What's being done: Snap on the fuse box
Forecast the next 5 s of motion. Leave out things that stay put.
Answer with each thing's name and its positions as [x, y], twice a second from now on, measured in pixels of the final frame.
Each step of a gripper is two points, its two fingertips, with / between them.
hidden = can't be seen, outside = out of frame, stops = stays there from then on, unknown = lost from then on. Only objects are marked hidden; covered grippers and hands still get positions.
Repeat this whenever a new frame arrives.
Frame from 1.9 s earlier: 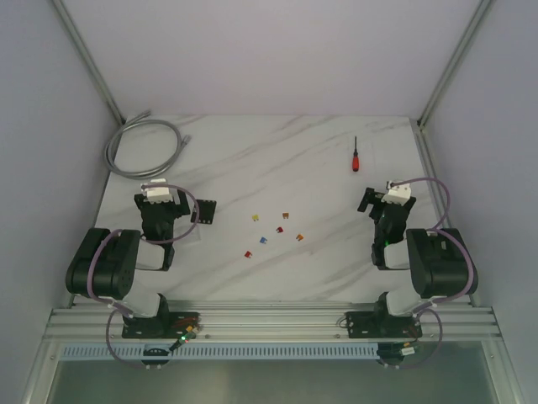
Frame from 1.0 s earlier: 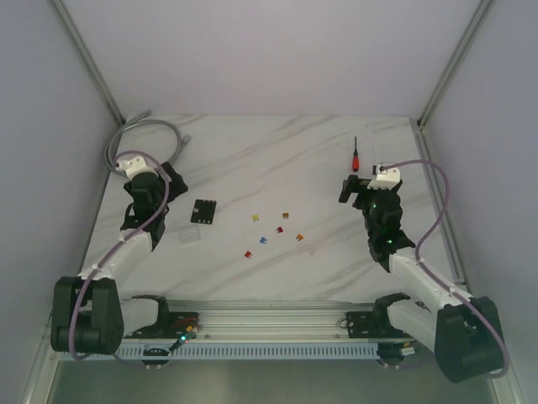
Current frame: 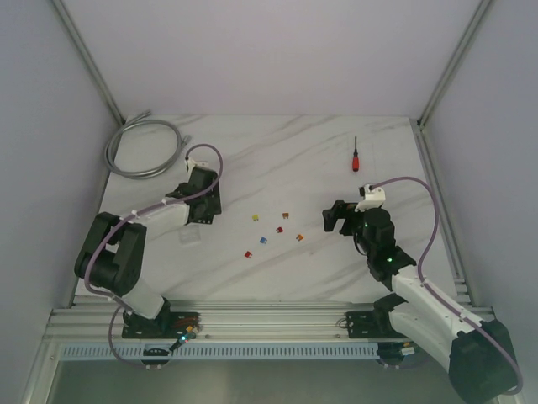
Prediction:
black fuse box: [203, 211] [219, 214] [242, 221] [264, 224] stops
yellow blade fuse: [256, 218] [256, 218] hidden hidden [281, 219] stops
robot's left gripper: [194, 209]/[214, 207] [212, 213]/[227, 213] [238, 225]/[256, 224] [263, 228]/[283, 226] [254, 229]/[274, 222] [245, 232]/[269, 224] [238, 232]/[263, 224] [237, 230]/[262, 221] [235, 230]/[260, 221] stops
robot's right gripper: [324, 211]/[350, 210] [322, 212]/[347, 211] [310, 221]/[335, 218] [307, 222]/[331, 219] [295, 224]/[317, 220] [300, 232]/[317, 228] [299, 235]/[314, 232] [304, 240]/[318, 239] [301, 242]/[315, 244] [305, 247]/[319, 248] [303, 240]/[316, 241]

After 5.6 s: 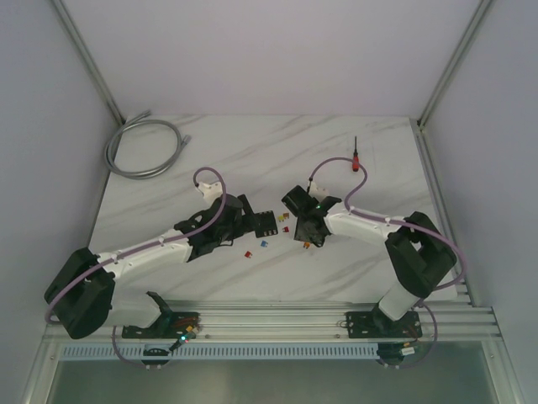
orange blade fuse: [306, 245] [306, 245] [305, 245] [305, 245] [304, 245] [304, 245] [304, 243] [303, 242] hidden [283, 204] [279, 202]
robot's left gripper: [233, 228]/[257, 219] [233, 228]/[257, 218] [233, 228]/[257, 218] [233, 228]/[257, 218] [233, 228]/[257, 218] [233, 228]/[257, 219] [235, 229]/[259, 219] [242, 222]/[264, 216] [269, 213]/[281, 214] [277, 208]/[284, 210] [279, 205]/[282, 206]
robot's right gripper: [302, 239]/[311, 241] [302, 242]/[311, 243] [303, 242]/[310, 244] [302, 241]/[309, 241] [300, 241]/[311, 240] [299, 243]/[308, 242] [301, 243]/[307, 242] [297, 224]/[303, 224] [288, 196]/[293, 197] [282, 196]/[287, 198] [279, 197]/[284, 199]

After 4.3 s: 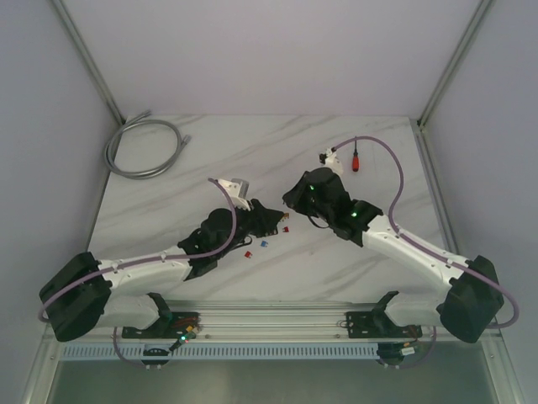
orange blade fuse: [284, 205] [281, 203] [279, 202] [278, 202] [277, 201] hidden hidden hidden hidden [152, 262] [152, 262]
robot's left gripper: [275, 210]/[283, 212] [279, 206]/[284, 207] [279, 205]/[281, 205] [279, 204]/[280, 204] [278, 203]/[278, 203] [269, 202]/[269, 202] [230, 211]/[237, 210] [190, 233]/[209, 223] [161, 245]/[180, 228] [146, 263]/[160, 247] [147, 264]/[158, 251]
robot's right gripper: [285, 197]/[290, 198] [280, 197]/[285, 199] [279, 197]/[284, 199] [278, 196]/[283, 198] [275, 195]/[281, 197] [273, 197]/[284, 200] [275, 212]/[295, 211] [281, 215]/[308, 209] [297, 225]/[323, 218] [300, 220]/[327, 213] [301, 220]/[328, 213]

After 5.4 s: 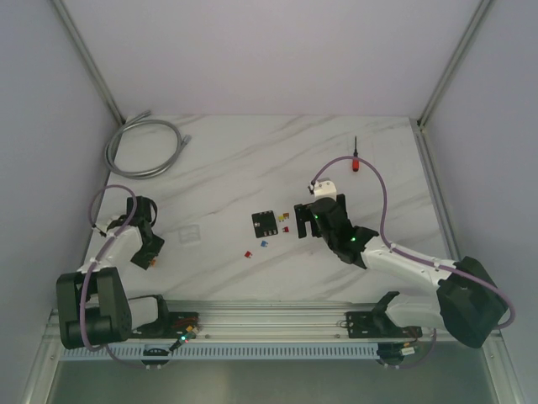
orange blade fuse: [152, 263] [154, 260] [159, 257] [177, 256] [201, 260] [198, 258] [200, 258] [214, 250] [221, 246] [224, 243] hidden
robot's left gripper: [146, 266]/[155, 253] [150, 262]/[155, 254] [154, 260]/[157, 254] [181, 258]/[183, 254] [199, 264]/[206, 257] [185, 260]/[199, 248] [194, 260]/[207, 250] [220, 247]/[233, 238] [214, 241]/[228, 236] [217, 231]/[231, 233] [222, 239]/[235, 241]
robot's right gripper: [301, 220]/[328, 213] [301, 220]/[328, 213] [300, 221]/[328, 213] [300, 221]/[328, 213] [301, 227]/[328, 219] [300, 229]/[327, 221] stops

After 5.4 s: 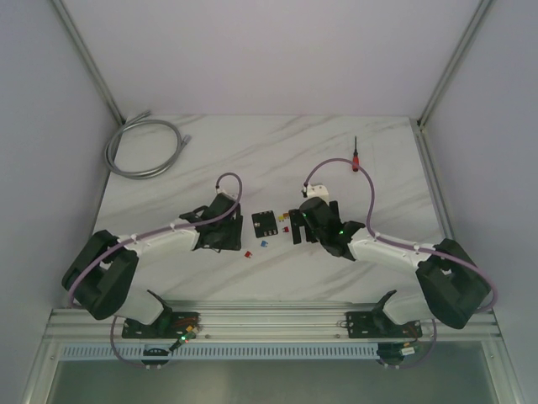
orange blade fuse: hidden hidden [230, 246] [231, 246] [231, 247] [232, 247] [235, 244] [231, 267] [225, 281] [223, 285] hidden
robot's left gripper: [227, 245]/[240, 246] [227, 241]/[237, 241] [227, 243]/[236, 242] [228, 243]/[236, 243] [229, 244]/[237, 245] [229, 245]/[235, 246] [233, 244]/[238, 243] [247, 227]/[252, 225] [212, 232]/[229, 224] [184, 239]/[205, 223] [181, 240]/[201, 223]
robot's right gripper: [296, 231]/[323, 225] [296, 231]/[323, 225] [295, 229]/[321, 224] [294, 229]/[321, 223] [294, 229]/[321, 224] [294, 229]/[321, 224] [286, 229]/[312, 223] [270, 230]/[293, 223] [259, 243]/[276, 230] [226, 276]/[235, 255] [221, 292]/[225, 272]

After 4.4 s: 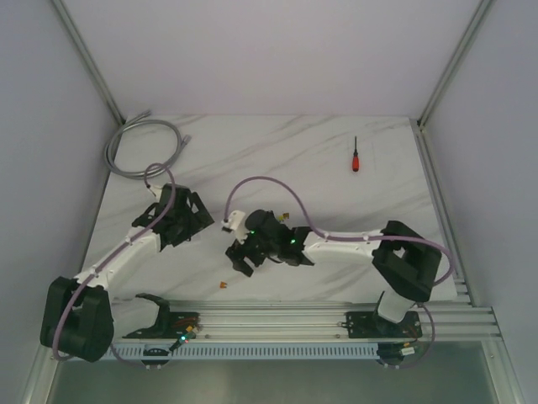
orange blade fuse: [223, 285] hidden hidden [232, 271] [232, 270] hidden hidden hidden hidden hidden [273, 260]
robot's left gripper: [188, 235]/[211, 221] [181, 240]/[201, 223] [182, 241]/[201, 223] [185, 239]/[204, 222] [186, 239]/[204, 222] [186, 240]/[205, 223] [186, 240]/[206, 223] [190, 240]/[209, 224] stops
robot's right gripper: [234, 267]/[246, 247] [221, 291]/[226, 269] [220, 283]/[222, 273] [250, 265]/[253, 258] [246, 267]/[251, 252] [230, 276]/[232, 259] [231, 271]/[233, 262] [254, 267]/[258, 260] [279, 265]/[288, 258] [264, 254]/[275, 244] [267, 261]/[278, 250]

